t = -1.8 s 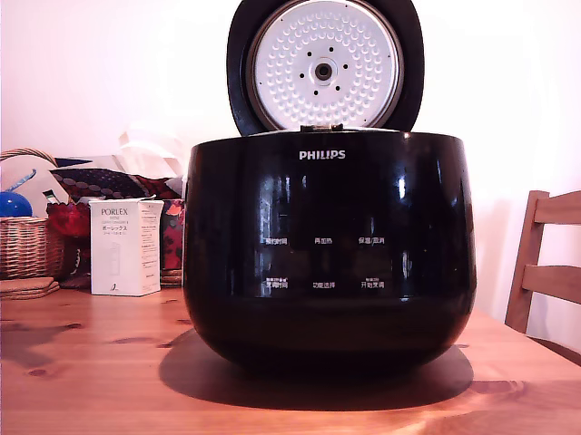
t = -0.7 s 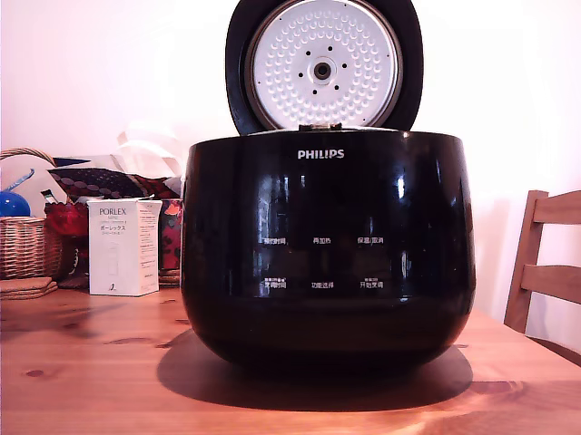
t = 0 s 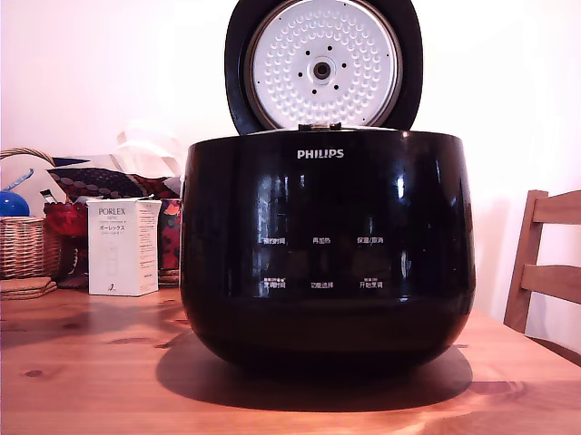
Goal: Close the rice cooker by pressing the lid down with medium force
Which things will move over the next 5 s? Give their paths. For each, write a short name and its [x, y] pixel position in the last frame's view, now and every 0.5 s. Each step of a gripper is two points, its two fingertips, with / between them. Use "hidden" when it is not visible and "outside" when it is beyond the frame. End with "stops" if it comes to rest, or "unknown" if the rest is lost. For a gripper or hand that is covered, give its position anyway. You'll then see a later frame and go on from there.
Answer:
black robot gripper: outside outside outside outside outside outside [283, 29]/[274, 33] [289, 12]/[280, 16] [294, 18]/[285, 22] [299, 39]/[290, 42] [303, 43]/[294, 47]

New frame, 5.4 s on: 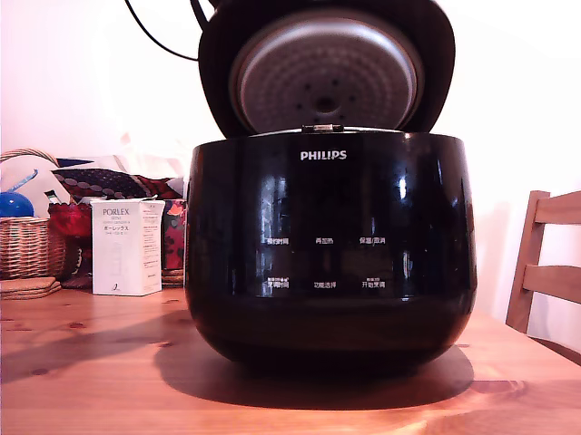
black rice cooker lid: [327, 64] [327, 75] [328, 91] [329, 102] [329, 104] [329, 104] stops
black robot gripper: [306, 43]/[297, 47] [307, 42]/[298, 45] [293, 65]/[283, 69] [281, 80]/[271, 84] [282, 79]/[271, 84] [288, 79]/[277, 82] [286, 78]/[275, 82] [284, 78]/[273, 82] [288, 82]/[277, 85] [292, 84]/[282, 87] [294, 82]/[283, 86]

